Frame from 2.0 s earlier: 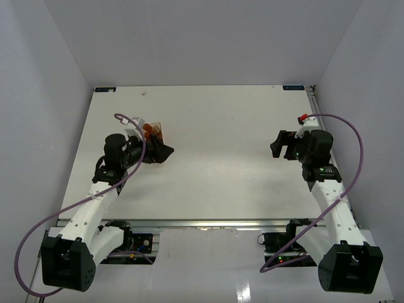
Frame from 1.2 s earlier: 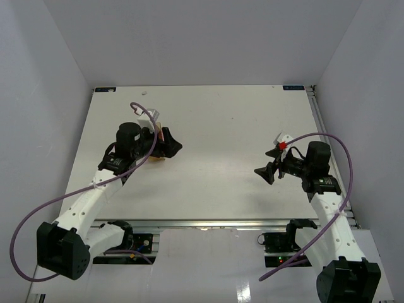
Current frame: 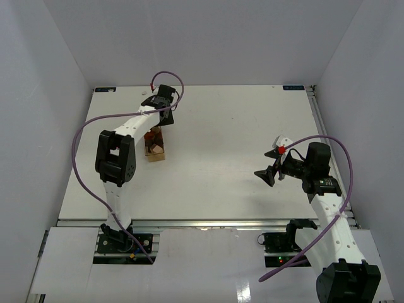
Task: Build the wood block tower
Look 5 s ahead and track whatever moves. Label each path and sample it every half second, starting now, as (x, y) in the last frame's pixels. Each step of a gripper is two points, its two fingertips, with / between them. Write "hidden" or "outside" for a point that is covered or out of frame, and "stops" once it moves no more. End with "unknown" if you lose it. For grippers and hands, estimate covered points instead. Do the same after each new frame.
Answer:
translucent amber box: (154, 142) (154, 142) (154, 142) (159, 144) (188, 147) (214, 151) (230, 153) (233, 154) (235, 156) (238, 155) (247, 150)
small red-orange cube: (149, 136) (149, 136) (149, 136) (154, 137) (182, 138) (207, 138) (224, 139) (227, 140) (229, 141) (230, 140) (234, 138)
dark brown rectangular block: hidden hidden hidden hidden (182, 149) (209, 153) (225, 155) (228, 155) (230, 157) (232, 156) (240, 154)
dark brown wedge block: (155, 143) (155, 143) (155, 143) (159, 144) (189, 146) (214, 150) (230, 151) (233, 152) (235, 153) (237, 153) (244, 151)
red wedge block: (151, 138) (151, 138) (151, 138) (156, 138) (184, 140) (208, 145) (225, 146) (228, 147) (230, 148) (232, 147) (241, 145)
thick light wood rectangular block: (157, 149) (157, 149) (157, 149) (161, 151) (186, 157) (210, 162) (225, 163) (228, 163) (230, 164) (233, 163) (241, 162)
dark brown arch block: (159, 143) (159, 143) (159, 143) (164, 144) (194, 151) (220, 156) (235, 157) (239, 157) (241, 158) (243, 157) (251, 154)
robot's left gripper: (159, 124)/(166, 123) (158, 124)/(164, 123) (160, 125)/(163, 125) (166, 128)/(166, 128) (193, 128)/(194, 128) (220, 133)/(220, 133) (236, 134)/(237, 134) (241, 135)/(241, 135) (242, 136)/(243, 136) (240, 136)/(246, 134) (230, 132)/(244, 128)
robot's right gripper: (254, 171)/(264, 154) (254, 171)/(265, 154) (254, 171)/(265, 154) (254, 171)/(265, 154) (252, 172)/(261, 156) (249, 156)/(262, 150) (241, 149)/(254, 149) (237, 147)/(250, 151) (238, 148)/(249, 152) (239, 149)/(247, 151) (248, 146)/(256, 147)

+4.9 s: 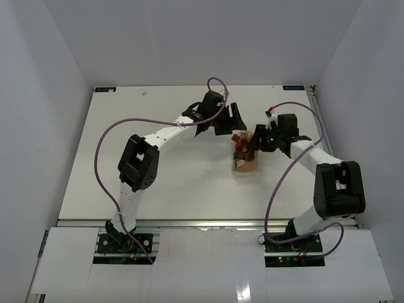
translucent amber box: (246, 151) (256, 142) (263, 138) (266, 138) (266, 135) (267, 130) (267, 130) (274, 133) (282, 136) (287, 140) (288, 142)
small red-orange cube: (235, 138) (228, 139) (216, 137) (201, 132) (188, 127) (179, 124) (175, 123) (177, 124) (180, 126) (183, 128) (186, 129)
dark brown rectangular block: (239, 155) (243, 149) (226, 139) (216, 136) stops
dark brown wedge block: (244, 152) (249, 147) (237, 146) (232, 146) stops
red wedge block: (240, 146) (248, 138) (243, 129) (240, 126) stops
thick light wood rectangular block: (240, 163) (252, 156) hidden (256, 133) (237, 136) (232, 136) stops
dark brown arch block: (250, 155) (255, 148) (258, 145) (258, 145) (245, 154) (241, 157) stops
light wood printed cube: hidden hidden hidden hidden hidden (252, 157) (248, 162) stops
slim tan rectangular block: hidden hidden (267, 151) (270, 150) (269, 148) (261, 150) (260, 158) stops
robot's left gripper: (232, 132)/(246, 128) (205, 143)/(222, 142) (189, 157)/(206, 159) (178, 143)/(194, 142) (172, 127)/(189, 124) (173, 117)/(187, 116) (174, 118)/(187, 117) (171, 121)/(185, 120) (173, 124)/(187, 123) (174, 126)/(189, 123) (174, 120)/(189, 117)
robot's right gripper: (247, 146)/(255, 147) (255, 141)/(264, 140) (263, 133)/(272, 130) (263, 134)/(273, 129) (261, 133)/(270, 126) (264, 126)/(273, 119) (263, 128)/(272, 121) (266, 128)/(276, 123) (285, 132)/(294, 131) (287, 138)/(293, 139) (290, 138)/(295, 140)

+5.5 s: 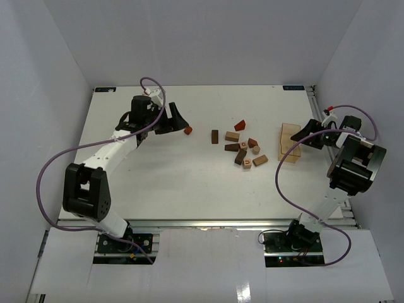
small red-orange cube: (188, 130) hidden hidden hidden hidden (208, 142) stops
thick light wood rectangular block: (232, 136) (232, 136) (232, 136) (232, 136) (232, 136) (232, 136) (232, 136) (232, 136) (233, 136) (232, 134) (221, 136)
robot's left gripper: (173, 128)/(188, 125) (180, 142)/(194, 140) (195, 146)/(209, 147) (207, 138)/(219, 147) (214, 126)/(222, 142) (218, 122)/(220, 136) (225, 124)/(224, 136) (232, 130)/(231, 142) (233, 132)/(232, 139) (233, 132)/(233, 138) (228, 115)/(229, 121)
robot's right gripper: (292, 138)/(302, 142) (299, 135)/(314, 135) (284, 157)/(298, 143) (259, 183)/(262, 161) (258, 189)/(260, 168) stops

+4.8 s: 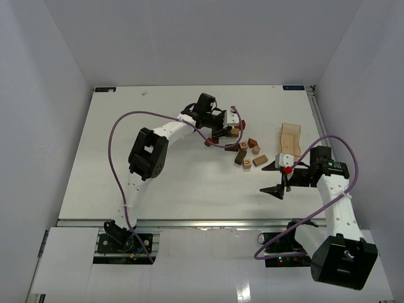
thick light wood rectangular block: (232, 133) (207, 141) (186, 148) (185, 148) (183, 148) stops
robot's left gripper: (231, 128)/(231, 134) (209, 114)/(212, 120) (183, 148)/(186, 154) (183, 145)/(184, 151) (181, 143)/(181, 150) (179, 135)/(182, 152) (165, 117)/(180, 128) (151, 148)/(168, 153) stops
robot's right gripper: (259, 189)/(262, 169) (259, 187)/(262, 168) (260, 184)/(263, 166) (260, 184)/(263, 166) (260, 185)/(263, 166) (260, 185)/(263, 166) (251, 181)/(256, 161) (234, 156)/(247, 147) (235, 155)/(249, 152) (234, 157)/(246, 155) (236, 156)/(248, 155)

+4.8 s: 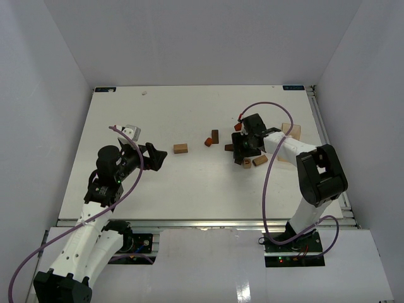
dark brown arch block: (240, 157) (241, 157) (242, 158) (239, 160) (239, 160) (239, 160) (238, 160) (228, 156) (212, 150) (201, 146) (199, 147)
robot's right gripper: (235, 157)/(247, 156) (237, 156)/(247, 155) (241, 155)/(247, 154) (240, 155)/(248, 154) (232, 159)/(243, 153) (234, 161)/(242, 155) (235, 162)/(241, 158) (232, 163)/(234, 158) (211, 149)/(211, 143) (201, 150)/(200, 145) (199, 150)/(198, 145)

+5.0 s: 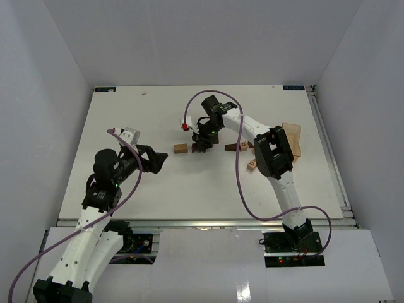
robot's left gripper: (149, 147)/(166, 153) (149, 146)/(166, 153) (148, 146)/(166, 153) (148, 146)/(166, 153) (148, 146)/(166, 153) (161, 149)/(175, 156) (194, 130)/(203, 137) (209, 126)/(216, 132) (205, 133)/(214, 141) (207, 133)/(215, 141) (206, 140)/(213, 146)
robot's right gripper: (199, 151)/(198, 145) (198, 149)/(197, 144) (196, 151)/(195, 145) (197, 153)/(196, 144) (194, 150)/(194, 138) (219, 141)/(220, 127) (242, 166)/(242, 153) (245, 165)/(246, 152) stops

